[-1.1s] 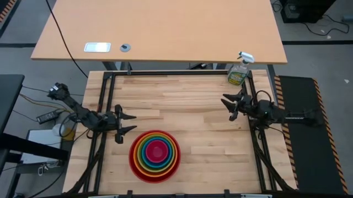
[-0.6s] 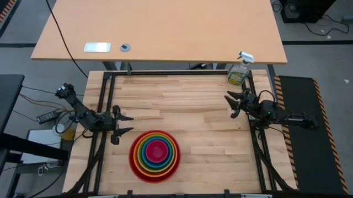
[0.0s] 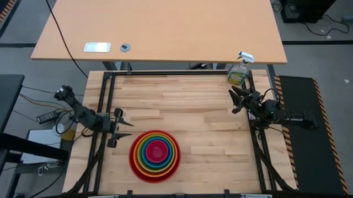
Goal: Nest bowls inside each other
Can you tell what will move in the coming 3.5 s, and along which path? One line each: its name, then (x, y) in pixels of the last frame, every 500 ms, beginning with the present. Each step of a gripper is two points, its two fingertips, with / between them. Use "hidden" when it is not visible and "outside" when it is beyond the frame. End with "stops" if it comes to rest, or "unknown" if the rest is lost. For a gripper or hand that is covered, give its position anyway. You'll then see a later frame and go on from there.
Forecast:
robot's left gripper: (133, 127)/(132, 135) (134, 121)/(133, 128) (135, 117)/(134, 123) stops

